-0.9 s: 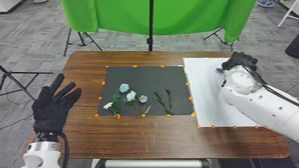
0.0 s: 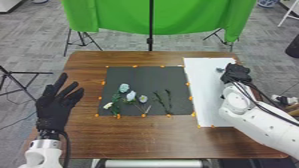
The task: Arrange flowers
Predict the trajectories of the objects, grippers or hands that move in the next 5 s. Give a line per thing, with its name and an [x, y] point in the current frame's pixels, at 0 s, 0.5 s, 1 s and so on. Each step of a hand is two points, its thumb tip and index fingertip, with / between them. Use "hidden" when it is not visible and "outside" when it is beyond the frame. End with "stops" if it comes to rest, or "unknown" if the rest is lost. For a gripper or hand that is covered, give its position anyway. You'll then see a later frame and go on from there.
dusty blue flower head: [220, 70] [220, 70] [220, 70] [220, 70] [220, 70] [220, 70] hidden hidden hidden hidden [177, 98]
right hand: [224, 82]/[222, 77] [199, 90]/[196, 82] [173, 97]/[170, 87] [185, 91]/[181, 82] [205, 81]/[202, 74] [221, 75]/[217, 71] [217, 78]/[212, 72] [207, 85]/[202, 77] [178, 112]/[173, 104] [181, 114]/[171, 97] [184, 116]/[170, 90]

